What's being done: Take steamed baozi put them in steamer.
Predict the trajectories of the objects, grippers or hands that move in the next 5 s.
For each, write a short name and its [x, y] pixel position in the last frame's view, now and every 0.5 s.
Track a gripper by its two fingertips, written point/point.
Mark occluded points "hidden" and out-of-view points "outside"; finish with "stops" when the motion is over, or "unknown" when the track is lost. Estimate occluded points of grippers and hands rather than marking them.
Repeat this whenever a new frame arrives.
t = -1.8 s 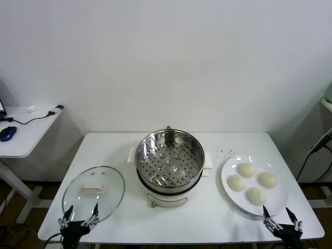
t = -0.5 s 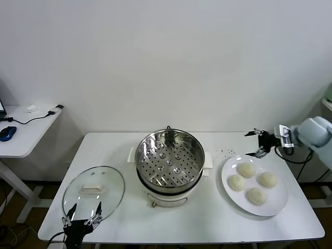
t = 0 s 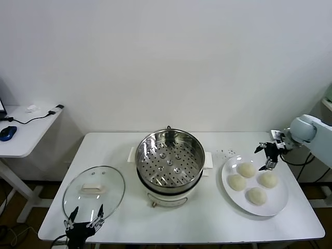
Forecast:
white baozi: [247, 170] [247, 170] [247, 170] [247, 162] [218, 141] [185, 136] [174, 142] [173, 144] [171, 147] stops
robot's left gripper: [77, 205]/[101, 203] [77, 208]/[101, 205] [78, 209]/[102, 206] [76, 210]/[100, 206] [80, 208]/[104, 205] [82, 206]/[106, 203] [81, 207]/[105, 204] [82, 208]/[106, 204] [83, 208]/[107, 204] [86, 205]/[110, 202] [83, 204]/[107, 200]
robot's right gripper: [254, 155]/[257, 173] [250, 159]/[253, 176] [247, 163]/[250, 178] [246, 159]/[249, 171] [208, 123]/[217, 137] [169, 137]/[185, 143] [169, 144]/[184, 147] [164, 146]/[179, 149] [168, 140]/[186, 146] [221, 132]/[237, 148] [244, 160]/[251, 179]

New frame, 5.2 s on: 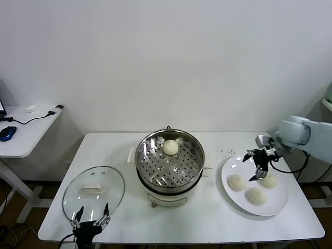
white baozi: [237, 183] [237, 183] [235, 173] [233, 164] [217, 141] [170, 147] [152, 155] [151, 160] stops
robot's right gripper: [244, 165]/[249, 184] [240, 173]/[243, 191] [237, 177]/[240, 192] [237, 172]/[239, 184] [210, 134]/[213, 148] [168, 143]/[170, 158] [154, 150]/[155, 164] [153, 155]/[154, 169] [158, 144]/[161, 163] [218, 131]/[226, 151] [257, 166]/[265, 186]

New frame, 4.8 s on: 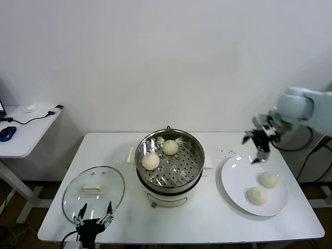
white baozi: [257, 196] [257, 196] [257, 195] [256, 194] [240, 163] [192, 139] [173, 171] [166, 179] stops
robot's right gripper: [248, 151]/[256, 171] [261, 180]/[268, 200] [259, 187]/[263, 207] [258, 192]/[261, 204] [243, 157]/[248, 168] [186, 139]/[197, 147] [167, 169]/[180, 172] [162, 179]/[174, 180] [158, 178]/[176, 180] [180, 145]/[200, 154] [250, 135]/[265, 151]

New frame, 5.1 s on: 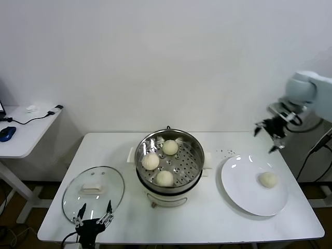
white baozi: [268, 180] [268, 180] [268, 180] [268, 179] [267, 179] [236, 160] [196, 138] [191, 151] [187, 160] [186, 163] [186, 163]
robot's left gripper: [85, 202]/[109, 199] [84, 205]/[109, 201] [84, 207]/[109, 203] [86, 208]/[110, 204] [87, 209]/[111, 205] [89, 207]/[113, 204] [92, 204]/[115, 202] [92, 204]/[115, 201] [91, 204]/[115, 202] [91, 205]/[115, 202] [85, 198]/[109, 194]
robot's right gripper: [259, 140]/[272, 157] [272, 163]/[282, 181] [273, 169]/[280, 187] [269, 171]/[275, 188] [267, 174]/[271, 185] [250, 150]/[253, 161] [198, 134]/[199, 146] [190, 148]/[191, 161] [190, 155]/[191, 167] [188, 150]/[189, 169] [188, 111]/[183, 129]

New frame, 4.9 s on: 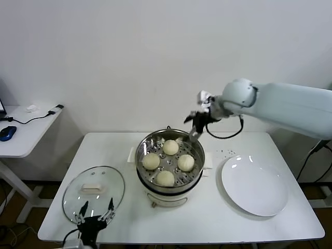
glass lid with white handle: [94, 196] [94, 196] [94, 196] [94, 196] [94, 196] [94, 196] [94, 196] [94, 196] [93, 196] [77, 185] [65, 165]
robot's left gripper: [87, 200]/[111, 197] [77, 189]/[102, 186] [69, 187]/[95, 186] [61, 187]/[89, 187] [74, 187]/[91, 196] [84, 182]/[92, 193] [85, 177]/[91, 188] [86, 176]/[89, 184] [87, 180]/[88, 182] [77, 174]/[78, 175] [54, 150]/[55, 151]
robot's right gripper: [186, 122]/[183, 141] [222, 89]/[208, 102] [254, 107]/[235, 114] [269, 169]/[250, 171] [271, 192]/[250, 191] [272, 200]/[251, 197] [275, 203]/[253, 200] [273, 207]/[251, 204] stops

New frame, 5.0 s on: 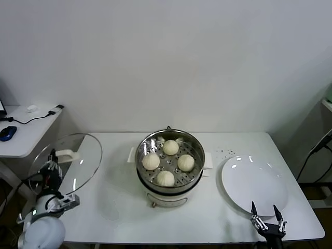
glass lid with white handle: [65, 165] [102, 156] [138, 153] [157, 154] [168, 156] [168, 157] stops
robot's left gripper: [54, 150]/[55, 151] [89, 137]/[90, 138] [128, 132]/[128, 134] [152, 131]/[152, 133] [160, 134]/[161, 136] [164, 137]/[165, 138] [163, 139]/[163, 141] [163, 141]/[163, 142] [165, 140]/[166, 147] [171, 137]/[175, 152] [164, 134]/[180, 147]

